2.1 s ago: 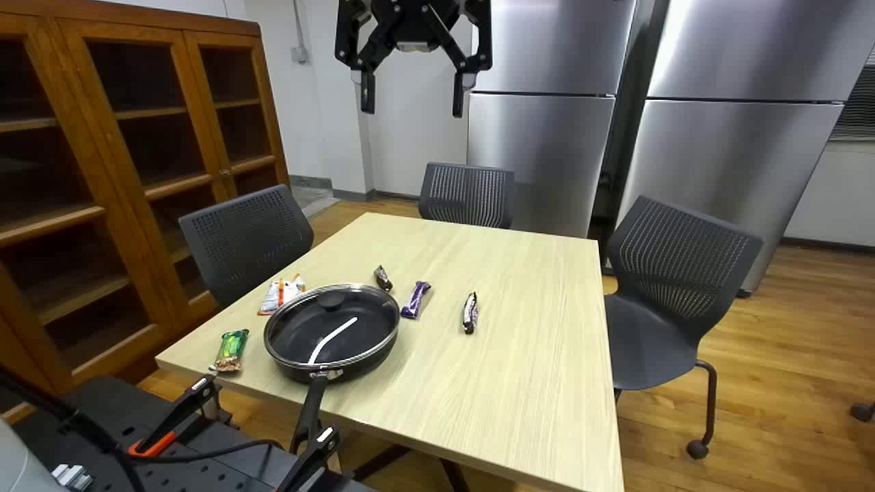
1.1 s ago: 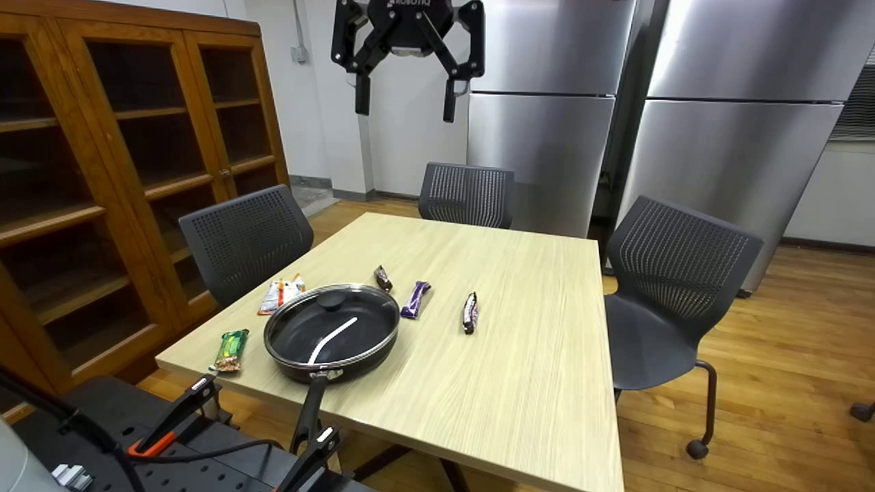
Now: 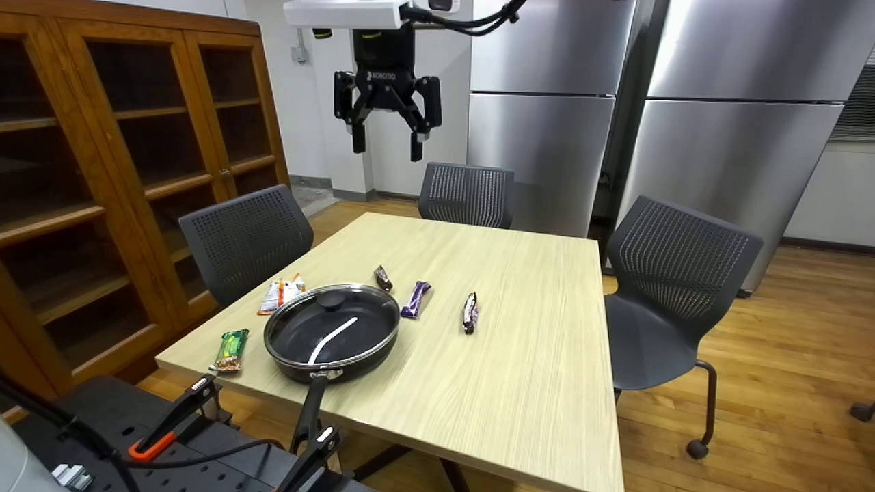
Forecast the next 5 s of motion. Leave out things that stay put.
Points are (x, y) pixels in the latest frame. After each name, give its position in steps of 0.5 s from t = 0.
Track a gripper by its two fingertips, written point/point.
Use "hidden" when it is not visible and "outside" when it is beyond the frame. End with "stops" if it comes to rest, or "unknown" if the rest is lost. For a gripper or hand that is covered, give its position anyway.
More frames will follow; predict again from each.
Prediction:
gripper: (417, 160)/(363, 154) (400, 177)/(354, 170) (389, 203)/(348, 194) (388, 214)/(347, 205) (387, 217)/(346, 208) (380, 229)/(339, 222) (368, 240)/(329, 234) (358, 256)/(320, 250) (347, 279)/(312, 272) (348, 293)/(315, 286) (349, 302)/(316, 295)

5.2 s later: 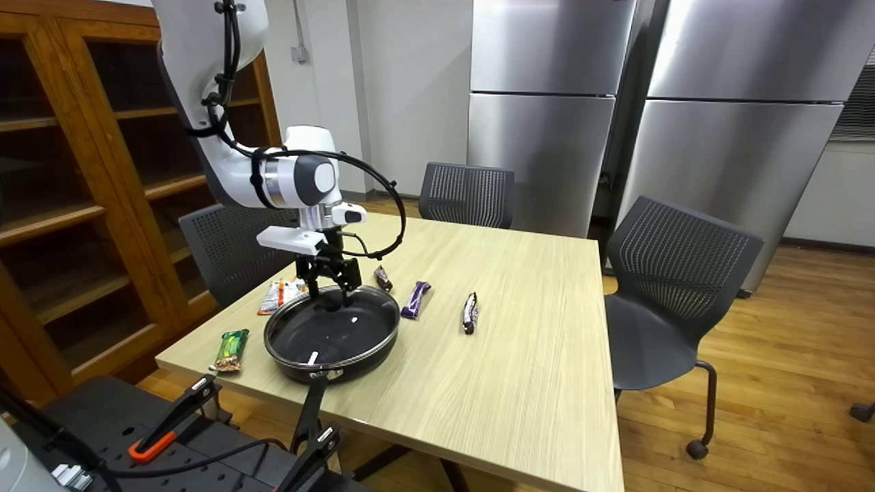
glass lid with black knob: (331, 325) (331, 325) (331, 325) (330, 322) (334, 314) (354, 307) (384, 308) (414, 314) (439, 325) (463, 336) (490, 350)
gripper: (348, 304)/(316, 298) (346, 307)/(316, 302) (345, 307)/(323, 303) (344, 307)/(323, 303) (347, 297)/(326, 292) (367, 290)/(347, 283) (397, 292)/(379, 281) (428, 302)/(411, 288) (453, 314)/(438, 297) (475, 327)/(461, 307) (497, 342)/(485, 321)

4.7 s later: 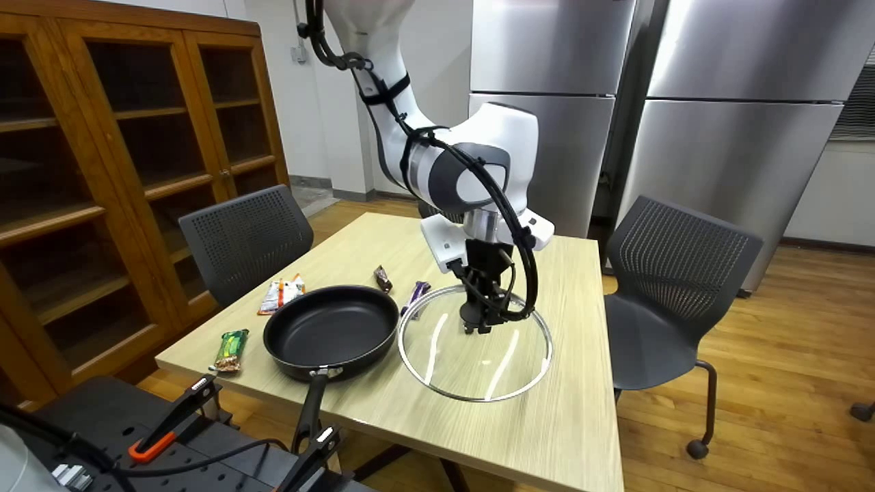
glass lid with black knob: (474, 342) (503, 358) (514, 370) (518, 376) stops
gripper: (485, 333)/(471, 314) (510, 350)/(500, 329) (522, 366)/(515, 345) (523, 369)/(518, 349) (524, 371)/(519, 351) (526, 352)/(518, 322) (506, 314)/(490, 287) (488, 298)/(463, 278) (485, 297)/(459, 279) (484, 302)/(459, 284) (482, 307)/(457, 291)

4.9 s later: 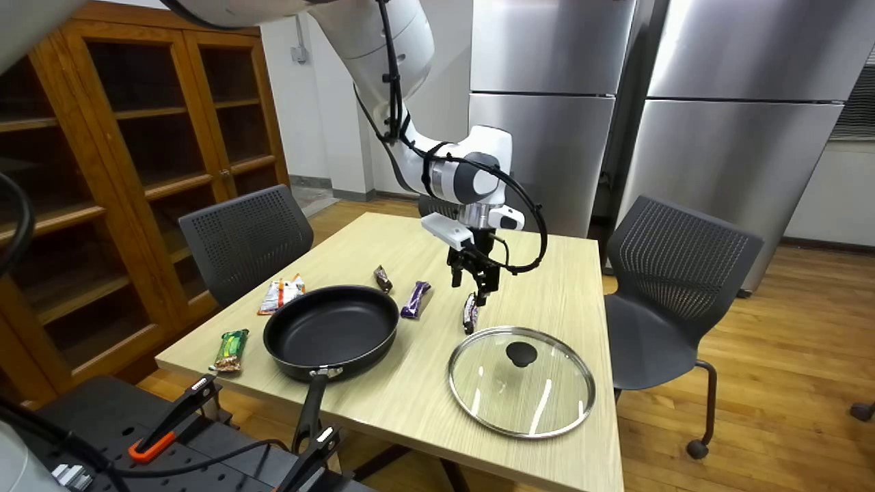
brown and white candy bar: (470, 313) (470, 313) (470, 313) (470, 313) (470, 313) (470, 313) (473, 314) (479, 315) (476, 307) (471, 295) (460, 285)
gripper: (481, 306)/(456, 288) (486, 310)/(460, 297) (486, 311)/(459, 300) (486, 310)/(459, 300) (485, 312)/(458, 303) (486, 317)/(459, 308) (485, 321)/(465, 314) (479, 321)/(473, 318) (476, 315)/(473, 314) (470, 301)/(467, 300) (460, 288)/(456, 287)

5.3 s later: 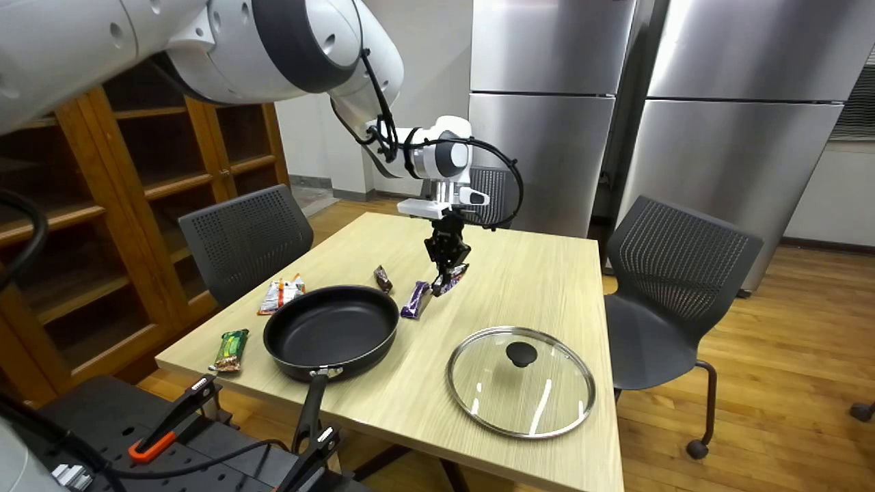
brown and white candy bar: (448, 279) (419, 280) (387, 289) (366, 301) (359, 309) (357, 314) (355, 320) (354, 328) (353, 336) stops
gripper: (447, 283)/(444, 282) (419, 284)/(416, 283) (385, 292)/(382, 291) (361, 307)/(358, 306) (353, 310)/(349, 309) (353, 316)/(350, 315) (356, 323)/(352, 322) (360, 325)/(349, 323) (380, 313)/(352, 309) (401, 296)/(370, 295) (405, 295)/(373, 293)

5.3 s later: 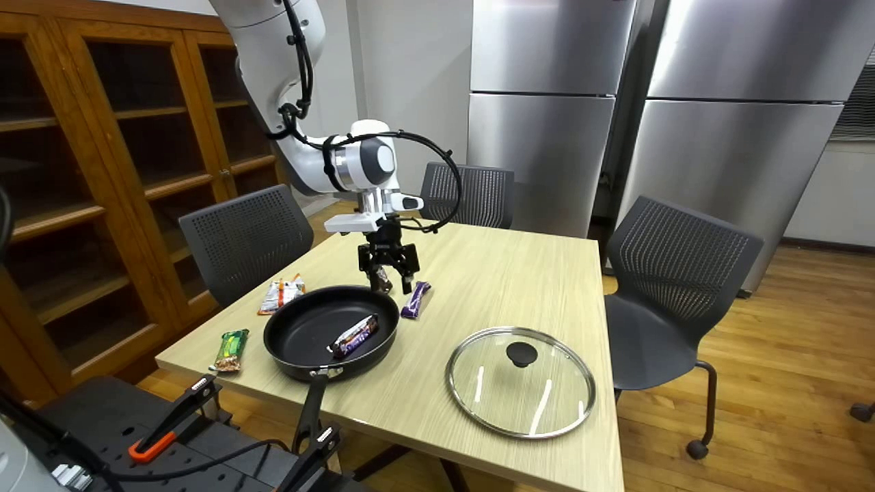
purple candy bar: (416, 299) (416, 299) (416, 299) (416, 299) (416, 299) (416, 299) (415, 300) (413, 301) (411, 291) (409, 279) (407, 272)
gripper: (408, 293)/(377, 291) (422, 289)/(392, 286) (429, 285)/(400, 283) (431, 288)/(403, 286) (434, 291)/(405, 290) (436, 294)/(407, 292) (435, 297)/(406, 295) (424, 305)/(411, 304) (420, 302)/(415, 302) (420, 286)/(415, 286) (409, 275)/(403, 275)

